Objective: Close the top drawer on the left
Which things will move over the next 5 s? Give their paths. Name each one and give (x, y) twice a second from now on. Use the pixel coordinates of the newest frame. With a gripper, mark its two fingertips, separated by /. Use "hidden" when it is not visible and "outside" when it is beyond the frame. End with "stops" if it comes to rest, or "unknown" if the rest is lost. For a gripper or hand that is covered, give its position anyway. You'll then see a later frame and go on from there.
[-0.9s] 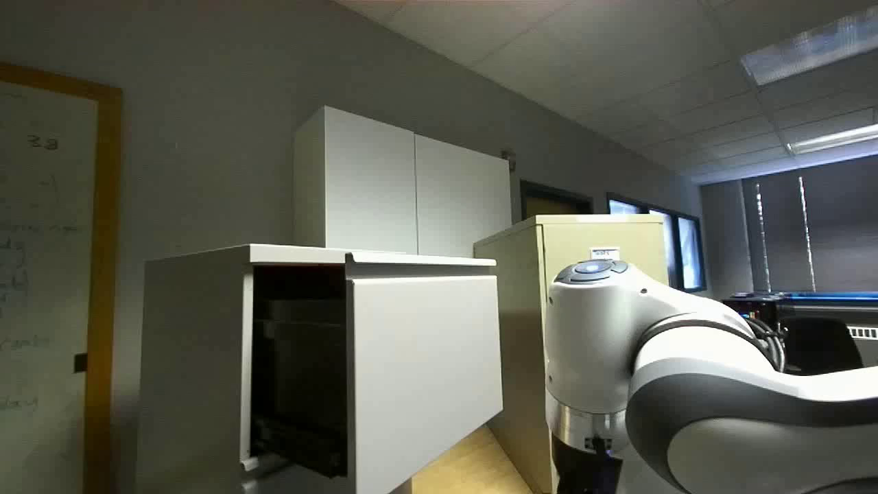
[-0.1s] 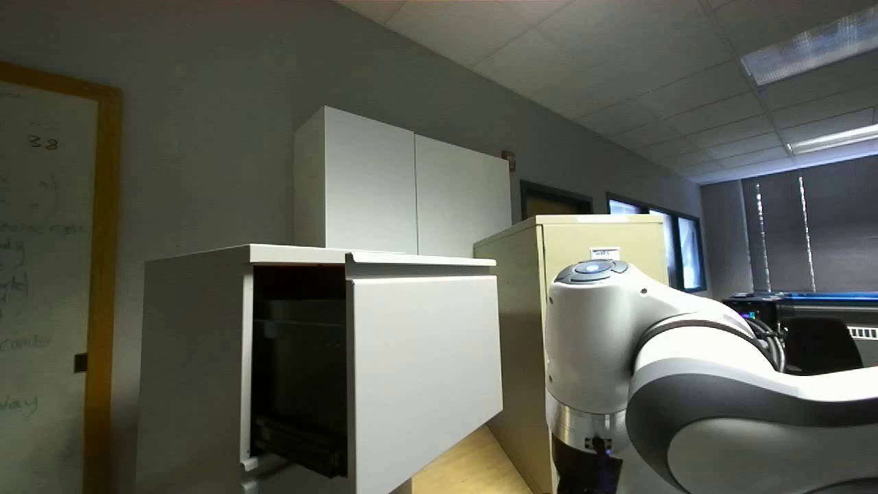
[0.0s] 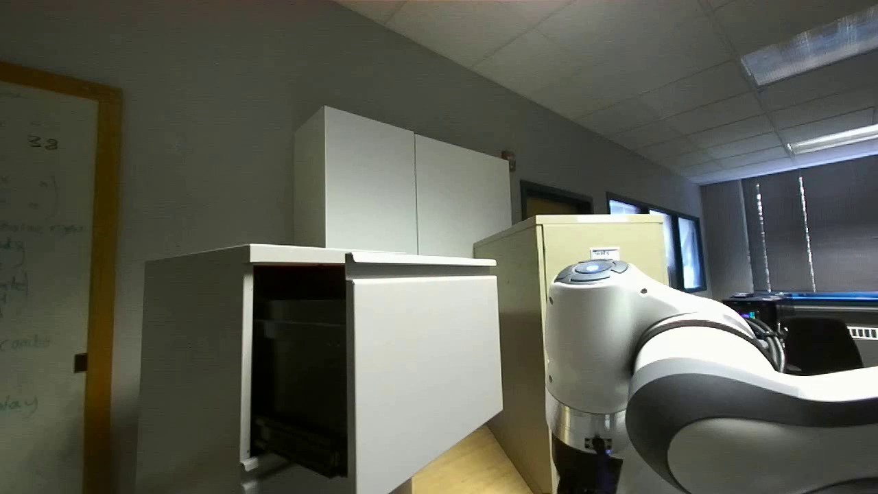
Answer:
white cabinet drawer: (381, 362) (381, 362) (381, 362) (381, 362) (381, 362) (381, 362) (381, 362) (378, 362) (366, 361) (350, 358) (335, 355)
gripper: outside outside outside outside (547, 457)/(505, 490) (489, 404)/(471, 413) (447, 365)/(447, 365) (408, 347)/(408, 347) (359, 335)/(358, 335) (322, 299)/(321, 299) (317, 278)/(317, 278)

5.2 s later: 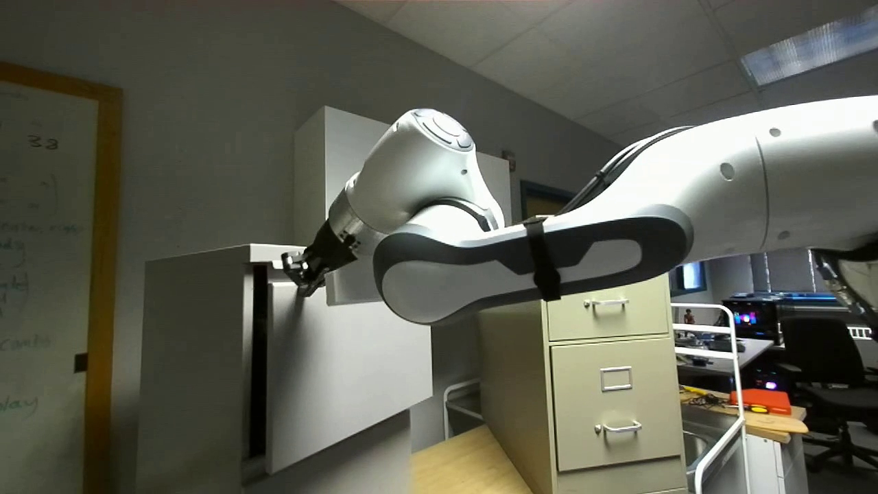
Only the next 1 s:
gripper: (304, 290)/(304, 290) (281, 330)/(281, 330) (281, 316)/(280, 316)

